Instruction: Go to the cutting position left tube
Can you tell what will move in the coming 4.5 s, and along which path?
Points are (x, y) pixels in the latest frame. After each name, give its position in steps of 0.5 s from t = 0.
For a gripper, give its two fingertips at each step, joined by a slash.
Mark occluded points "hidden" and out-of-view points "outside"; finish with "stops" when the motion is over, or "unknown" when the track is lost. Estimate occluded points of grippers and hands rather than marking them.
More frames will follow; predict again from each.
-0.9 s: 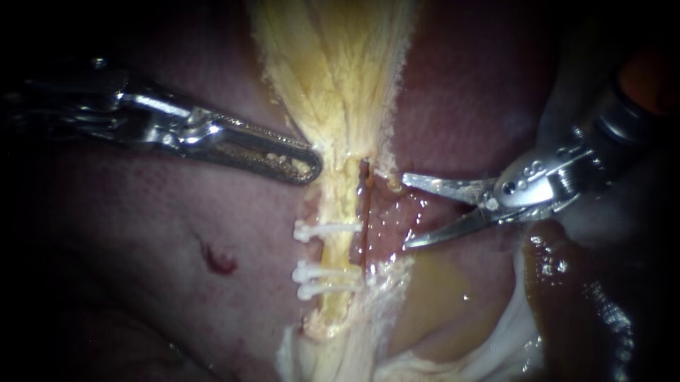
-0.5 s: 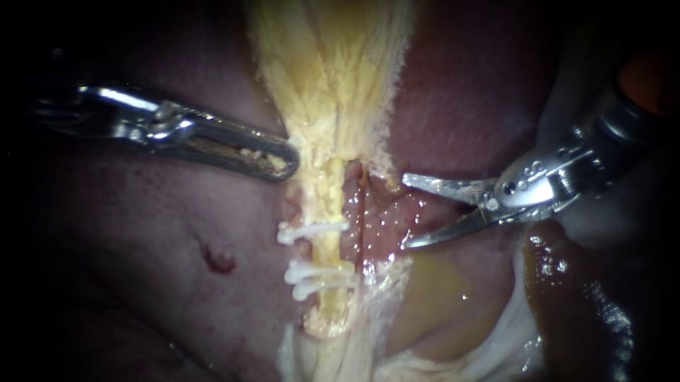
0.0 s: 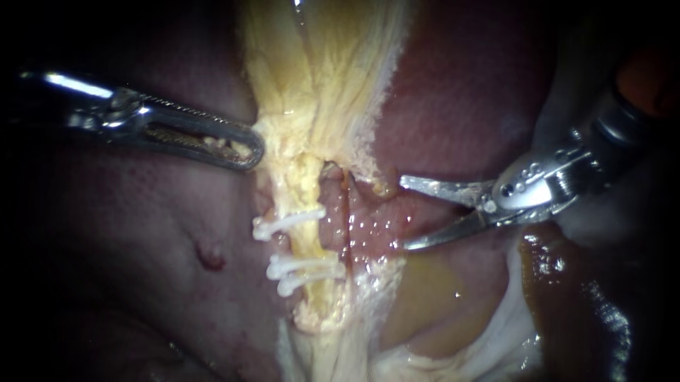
yellow tube with white clips: (305, 242) (307, 242) (308, 242) (308, 242) (308, 242) (305, 242) (304, 242) (299, 243) (294, 244) (291, 244)
left gripper: (262, 145)/(259, 156) (267, 146)/(263, 157) (269, 148)/(265, 158) (270, 149)/(267, 159) (270, 149)/(267, 159) (275, 146)/(272, 157) (277, 144)/(274, 155) stops
right gripper: (401, 180)/(404, 247) (362, 213)/(357, 279) (341, 217)/(338, 278) (321, 218)/(321, 279) (304, 230)/(303, 288) (287, 231)/(275, 288) (278, 231)/(263, 283) (259, 236)/(254, 291) (240, 240)/(245, 299) (228, 243)/(239, 303)

